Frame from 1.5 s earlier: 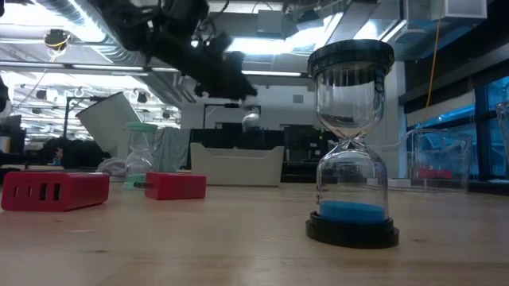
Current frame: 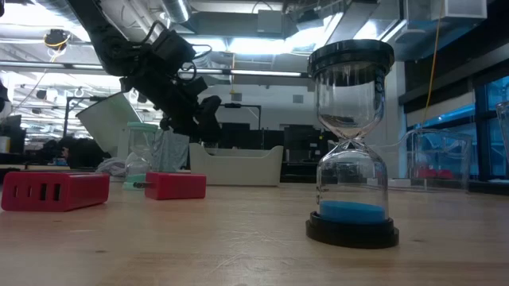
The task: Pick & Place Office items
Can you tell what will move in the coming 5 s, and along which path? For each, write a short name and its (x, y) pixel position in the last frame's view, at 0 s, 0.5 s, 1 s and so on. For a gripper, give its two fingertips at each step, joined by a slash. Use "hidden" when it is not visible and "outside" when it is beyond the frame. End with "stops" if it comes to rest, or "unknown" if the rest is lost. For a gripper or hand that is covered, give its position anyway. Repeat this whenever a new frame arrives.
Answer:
mint green hourglass: (140, 156) (140, 156) (140, 156) (140, 156) (141, 156) (149, 150) (204, 94) (219, 126) (212, 150) (207, 155) (205, 158)
robot's left gripper: (209, 136)/(224, 134) (223, 84)/(229, 73) (168, 98)/(155, 81) (154, 119)/(142, 115) (153, 136)/(141, 138) (156, 132)/(153, 132) (207, 68)/(209, 65) (218, 112)/(225, 115) (210, 131)/(215, 134) (204, 135)/(209, 138) (203, 134)/(209, 139)

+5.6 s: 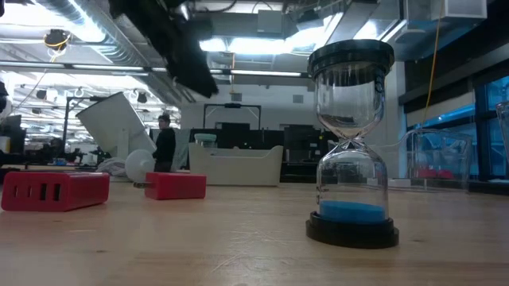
robot's left gripper: (211, 95)/(217, 90) (98, 89)/(68, 57) outside outside outside outside outside outside outside outside outside
robot's right gripper: outside (507, 15)/outside (507, 15)/outside outside outside outside outside outside (470, 12)/(460, 22) (447, 40)/(443, 59) (441, 81)/(437, 99)

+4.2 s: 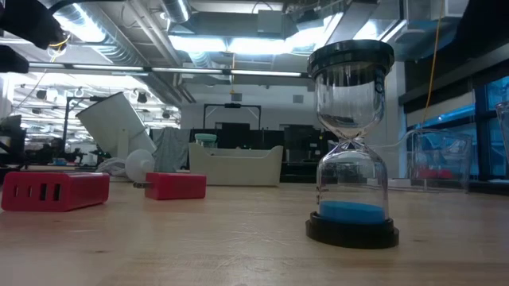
robot's left gripper: outside outside outside outside outside outside outside (55, 105)/(23, 80) (161, 52)/(146, 13) (170, 67)/(156, 34) (165, 84)/(150, 58)
robot's right gripper: (460, 22)/(457, 35) (444, 63)/(441, 81) (440, 89)/(434, 106) (439, 84)/(437, 106) (470, 90)/(451, 111) outside stops

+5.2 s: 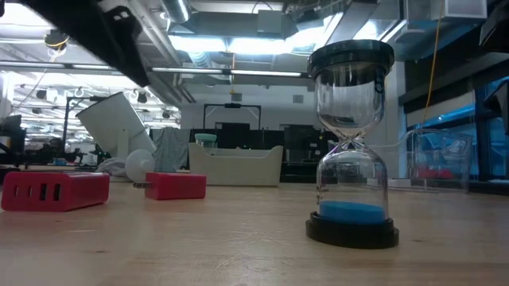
hourglass with red sand: hidden hidden hidden hidden hidden hidden (104, 86) (158, 110) (212, 135) (230, 149) (227, 155)
robot's left gripper: (147, 84)/(121, 66) (78, 101)/(78, 73) outside outside outside outside (163, 62)/(178, 63) (236, 101)/(248, 101) (236, 134)/(248, 134) (230, 145)/(240, 145) (226, 146)/(237, 146)

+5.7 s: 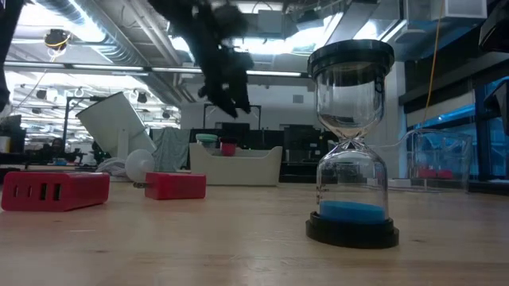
hourglass with white sand: hidden hidden hidden hidden hidden hidden (25, 136) (142, 104) (237, 91) (238, 144) (231, 156)
robot's left gripper: (237, 115)/(249, 110) (167, 81)/(170, 68) outside outside (57, 25)/outside (55, 96)/outside (34, 93)/outside (163, 77)/(153, 58) (233, 83)/(244, 83) (236, 135)/(248, 136) (230, 139)/(244, 142)

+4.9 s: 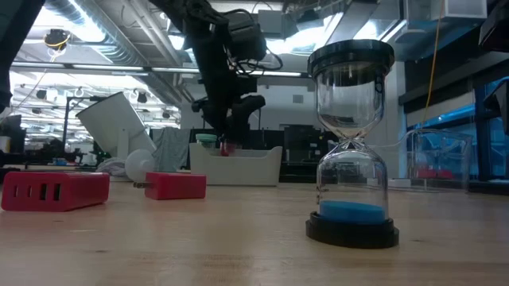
hourglass with blue sand: (352, 144) (352, 144) (352, 144) (352, 144) (352, 144) (350, 144) (346, 145) (324, 77) (258, 114) (259, 133) (261, 152)
robot's left gripper: (230, 140)/(244, 142) (236, 107)/(250, 108) (280, 42)/(289, 19) (300, 23)/outside (338, 38)/outside (351, 92)/(414, 50) (361, 101)/(404, 68) (329, 48)/(352, 30) (263, 101)/(278, 100) (264, 131)/(278, 129) (260, 135)/(277, 134)

